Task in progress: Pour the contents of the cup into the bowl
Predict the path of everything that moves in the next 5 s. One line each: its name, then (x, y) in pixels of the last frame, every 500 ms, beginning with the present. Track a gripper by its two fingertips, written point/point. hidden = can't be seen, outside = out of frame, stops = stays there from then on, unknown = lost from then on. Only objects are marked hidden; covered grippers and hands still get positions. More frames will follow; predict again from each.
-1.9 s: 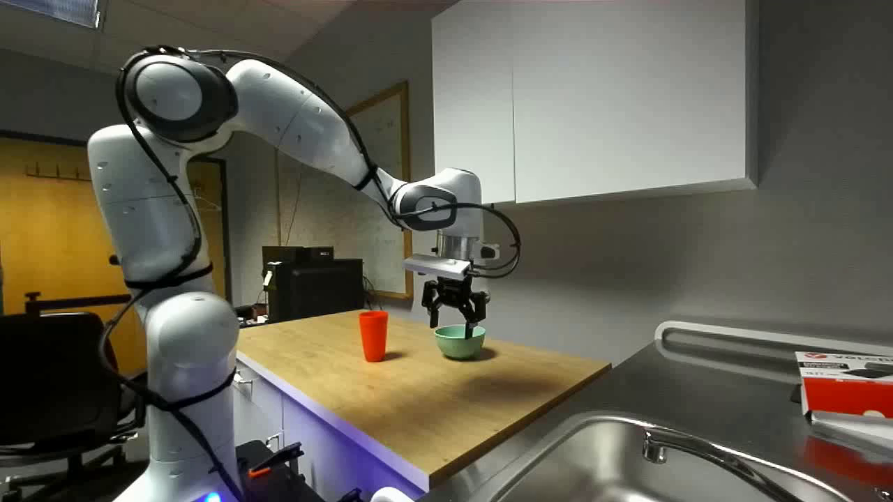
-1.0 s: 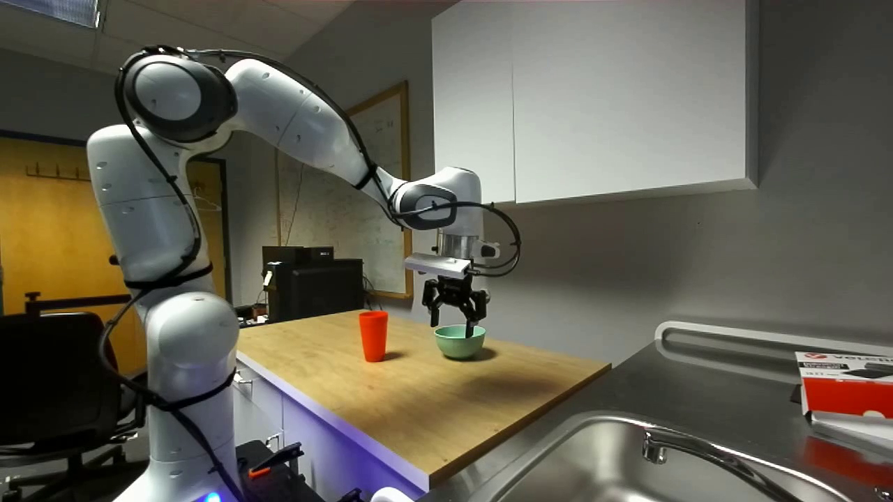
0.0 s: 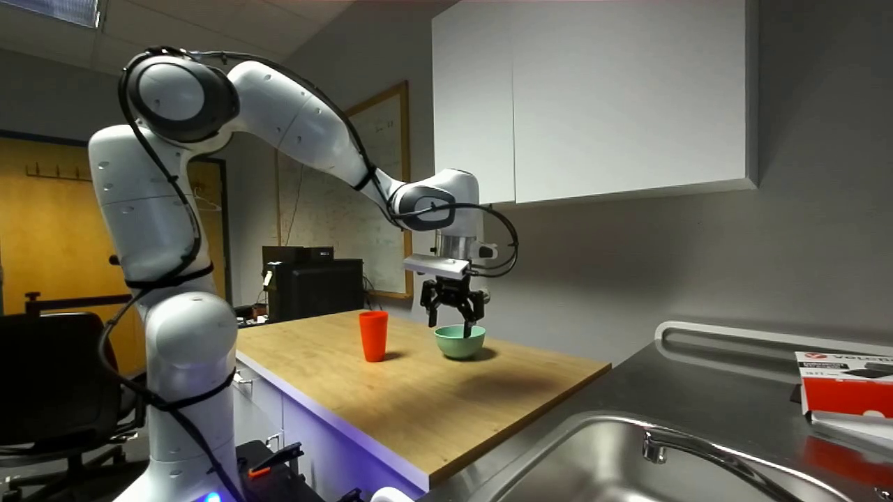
red plastic cup: (374, 336) (374, 336) (374, 336) (374, 336) (374, 336) (374, 336) (374, 336) (374, 336) (374, 336) (378, 336) (394, 329)
gripper: (467, 337)/(434, 327) (455, 327)/(423, 321) (435, 319)/(404, 317) (417, 310)/(387, 313) (407, 300)/(378, 307) (390, 296)/(361, 305) (382, 302)/(353, 310) (382, 316)/(352, 321) (377, 328)/(353, 330) (372, 333)/(366, 333) (380, 329)/(379, 329)

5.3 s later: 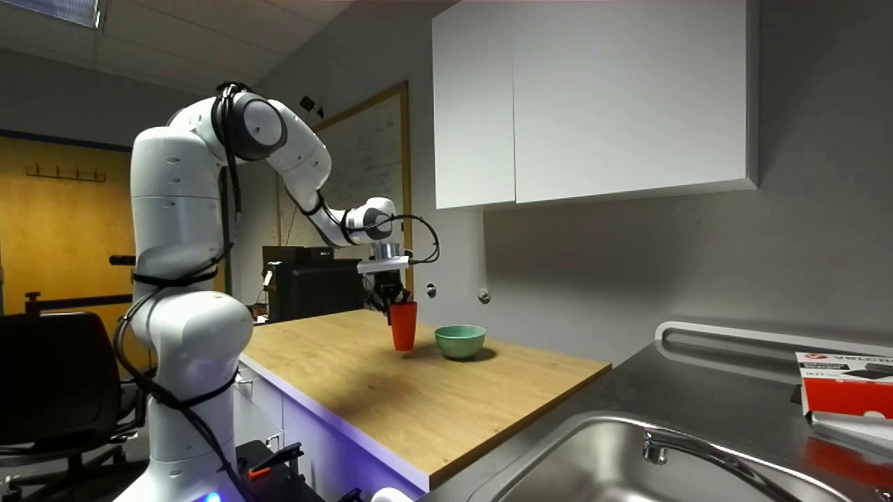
red plastic cup: (403, 325) (424, 307) (439, 299) (454, 293) (466, 288) (464, 294) (453, 297) (441, 296) stops
gripper: (393, 323)/(392, 323) (414, 304)/(413, 304) (440, 282)/(439, 282) (453, 278)/(453, 278) (455, 283)/(454, 283) (454, 288)/(453, 287) (442, 290)/(442, 289) (433, 286)/(432, 285) stops

